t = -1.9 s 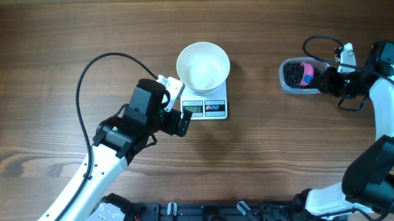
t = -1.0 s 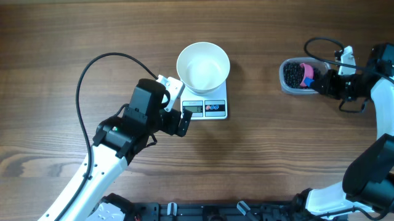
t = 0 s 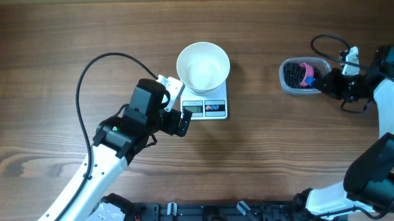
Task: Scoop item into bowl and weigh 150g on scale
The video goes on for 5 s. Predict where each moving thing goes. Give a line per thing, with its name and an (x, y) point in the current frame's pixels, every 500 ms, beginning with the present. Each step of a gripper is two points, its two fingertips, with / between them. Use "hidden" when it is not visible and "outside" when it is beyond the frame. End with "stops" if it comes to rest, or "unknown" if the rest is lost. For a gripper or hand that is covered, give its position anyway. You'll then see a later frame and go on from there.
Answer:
pink scoop with blue handle: (308, 76) (308, 76) (308, 77) (308, 77) (308, 76) (308, 76) (310, 74) (320, 71) (320, 58) (292, 49) (243, 48)
right gripper: (313, 81)/(311, 85) (313, 81)/(311, 85) (313, 81)/(311, 85) (314, 81)/(312, 85) (316, 81)/(314, 85) (317, 81)/(316, 85) (322, 80)/(320, 84) (336, 80)/(334, 83) (339, 71)/(337, 75) (314, 62)/(312, 65) (266, 56)/(264, 59)

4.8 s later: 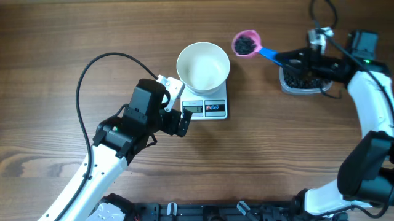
pink scoop with blue handle: (252, 47) (229, 49) (216, 51) (212, 51) (213, 48) (212, 46) (229, 35) (268, 29) (291, 51) (315, 73) (307, 73)
right gripper: (277, 55)/(275, 59) (250, 56)/(248, 60) (233, 59)/(231, 63) (228, 60)/(227, 64) (229, 58)/(227, 62) (229, 57)/(226, 60) (246, 48)/(243, 52) (282, 43)/(280, 47) (300, 60)/(299, 65) (318, 78)/(317, 83) (310, 80)/(308, 85)

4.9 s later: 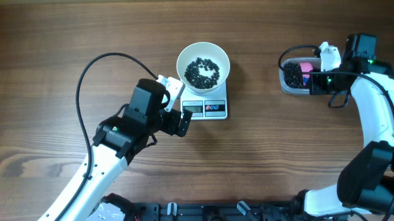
pink scoop with blue handle: (307, 72) (307, 77) (305, 76) (303, 75) (307, 74) (313, 70) (324, 67) (309, 56) (261, 48) (223, 48) (215, 46)
right gripper: (309, 79)/(308, 83) (311, 83)/(310, 88) (311, 81)/(310, 86) (311, 80)/(310, 85) (319, 79)/(317, 84) (328, 78)/(326, 82) (342, 77)/(340, 80) (329, 68)/(327, 72) (286, 58)/(284, 62) (247, 56)/(246, 59) (237, 53)/(236, 57)

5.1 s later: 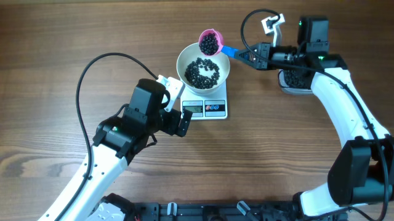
pink scoop with blue handle: (215, 45) (216, 47) (212, 53) (211, 52) (207, 50) (256, 58) (306, 66) (320, 71) (310, 73) (304, 76) (304, 79)
right gripper: (237, 52)/(236, 56) (235, 55)/(233, 59) (228, 63)/(227, 66) (225, 62)/(223, 66) (223, 61)/(220, 64) (266, 66)/(264, 70) (310, 71)/(308, 76) (321, 75)/(320, 80) (312, 78)/(311, 83) (307, 81)/(306, 86) (308, 83)/(306, 88)

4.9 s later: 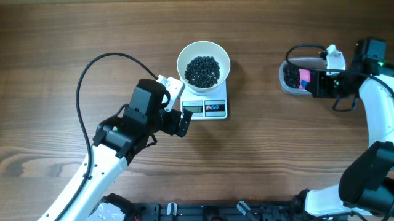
pink scoop with blue handle: (305, 79) (303, 79) (304, 78) (305, 77) (315, 73) (322, 68) (303, 61) (279, 57) (248, 57) (217, 58) (211, 58)
right gripper: (308, 83)/(307, 88) (308, 83)/(307, 88) (313, 83)/(311, 87) (317, 82)/(315, 87) (329, 80)/(328, 85) (339, 78)/(337, 82) (323, 72)/(321, 76) (300, 67)/(298, 71) (267, 65)/(265, 69) (234, 63)/(233, 67) (227, 63)/(226, 67)

